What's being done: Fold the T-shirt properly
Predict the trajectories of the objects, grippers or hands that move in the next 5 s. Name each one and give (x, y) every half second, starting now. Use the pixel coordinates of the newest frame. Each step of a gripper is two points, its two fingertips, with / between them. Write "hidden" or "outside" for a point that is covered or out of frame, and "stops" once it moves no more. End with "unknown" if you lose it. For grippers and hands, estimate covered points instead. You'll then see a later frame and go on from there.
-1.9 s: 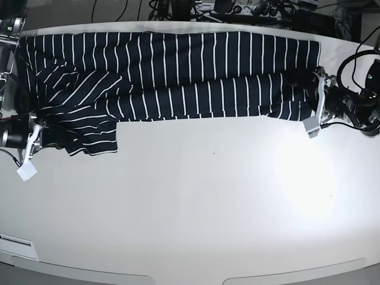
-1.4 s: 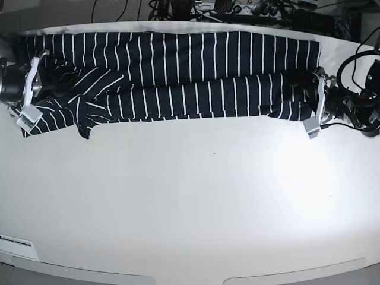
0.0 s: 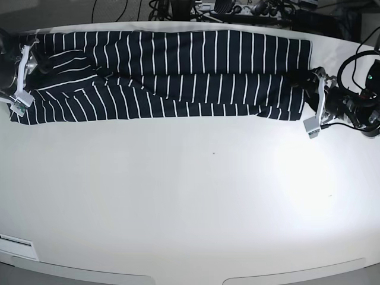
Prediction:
navy white-striped T-shirt: (157, 76) (157, 76) (157, 76) (154, 85) (151, 94) (148, 103) (149, 103) (150, 103) (151, 103) (156, 105) (169, 107)
left gripper: (52, 65)/(50, 71) (61, 93)/(59, 99) (50, 88)/(47, 93) (47, 100)/(44, 104) (44, 112)/(41, 115) (40, 124)/(37, 126) (26, 126)/(22, 127) (16, 125)/(14, 127) (12, 123)/(9, 127) (17, 127)/(14, 131) (29, 136)/(25, 140)
right gripper: (283, 74)/(285, 80) (283, 75)/(285, 82) (305, 126)/(315, 141) (301, 125)/(309, 137) (298, 124)/(303, 133) (294, 123)/(297, 128) (280, 123)/(283, 128) (282, 127)/(285, 132) (272, 128)/(276, 134) (261, 125)/(264, 131) (283, 122)/(287, 128)

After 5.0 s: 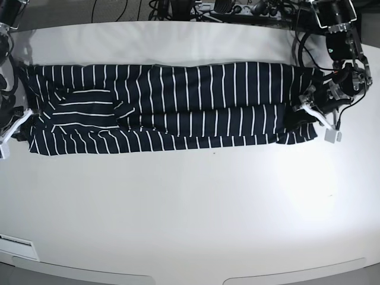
navy white-striped T-shirt: (169, 107) (169, 108) (165, 111) (152, 114) (139, 116) stops
left gripper: (29, 136)/(25, 140) (56, 117)/(52, 121) (60, 129)/(56, 133) (61, 132)/(56, 136) (61, 132)/(56, 136) (66, 130)/(61, 134) (70, 129)/(65, 133) stops
right gripper: (283, 122)/(287, 128) (278, 118)/(282, 124) (265, 113)/(268, 120) (233, 124)/(236, 132) (199, 131)/(203, 138) (181, 133)/(185, 139) (170, 135)/(174, 141) (170, 144)/(174, 151) (178, 158)/(183, 165) (206, 149)/(210, 155) (198, 120)/(201, 126)

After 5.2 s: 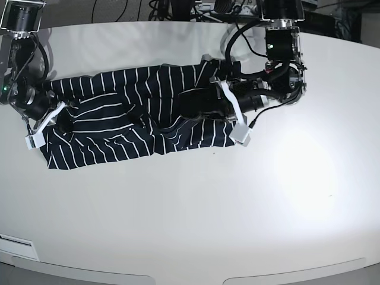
right gripper: (179, 109)/(181, 116) (183, 106)/(189, 116) (195, 99)/(204, 110) (204, 103)/(208, 109) (204, 103)/(210, 111) (202, 100)/(214, 113) (200, 106)/(203, 113) (195, 102)/(200, 111) (198, 100)/(213, 116) (202, 105)/(216, 121) (206, 108)/(213, 118)

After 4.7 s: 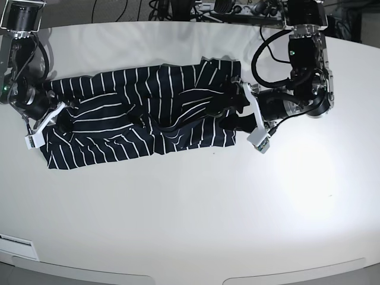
left gripper: (71, 129)/(66, 133) (71, 129)/(66, 133) (71, 129)/(66, 133) (71, 129)/(66, 133) (71, 129)/(66, 133) (71, 129)/(66, 133) (75, 127)/(71, 132) (48, 128)/(44, 132) (39, 127)/(35, 133) (70, 128)/(67, 133) (85, 115)/(83, 121)
right gripper: (205, 109)/(218, 124) (206, 107)/(210, 114) (183, 113)/(186, 119) (160, 113)/(163, 119) (171, 111)/(174, 118) (205, 114)/(209, 120) (205, 108)/(209, 114) (212, 111)/(216, 117) (216, 111)/(219, 117) stops

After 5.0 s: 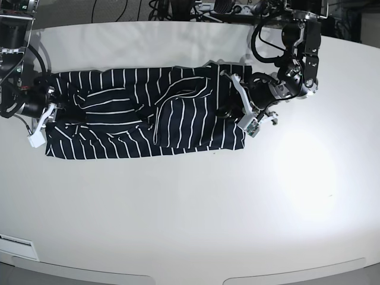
navy white-striped T-shirt: (144, 111) (118, 123) (110, 131) (125, 131) (136, 126) (148, 121) (167, 108) (172, 104) (172, 103) (173, 101) (174, 98)
left gripper: (85, 115)/(83, 121) (56, 140)/(53, 145) (58, 155)/(55, 160) (96, 150)/(94, 155) (116, 141)/(114, 146) (133, 131)/(131, 137) (160, 98)/(158, 104) (181, 82)/(178, 93) (200, 71)/(197, 89) (219, 59)/(215, 84) (216, 87)/(212, 107)
right gripper: (216, 111)/(220, 117) (224, 127)/(230, 134) (227, 128)/(235, 136) (224, 117)/(232, 124) (224, 118)/(232, 125) (224, 119)/(232, 126) (224, 119)/(232, 126) (224, 119)/(232, 127) (224, 120)/(233, 127) (224, 121)/(233, 128) (216, 126)/(220, 132)

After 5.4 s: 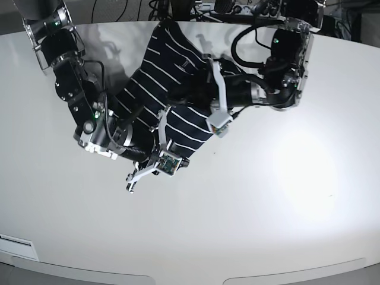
navy white-striped T-shirt: (174, 97) (176, 99) (189, 111) (195, 117) stops
left gripper: (189, 161)/(184, 165) (175, 161)/(171, 166) (171, 122)/(168, 127) (172, 98)/(169, 104) (166, 119)/(162, 124) (141, 120)/(138, 125) (89, 78)/(85, 85) outside outside outside outside
right gripper: (167, 95)/(170, 102) (168, 62)/(170, 68) (203, 97)/(205, 103) (229, 139)/(232, 145) (238, 163)/(240, 169) (234, 137)/(238, 144) (232, 65)/(235, 72) outside outside outside outside

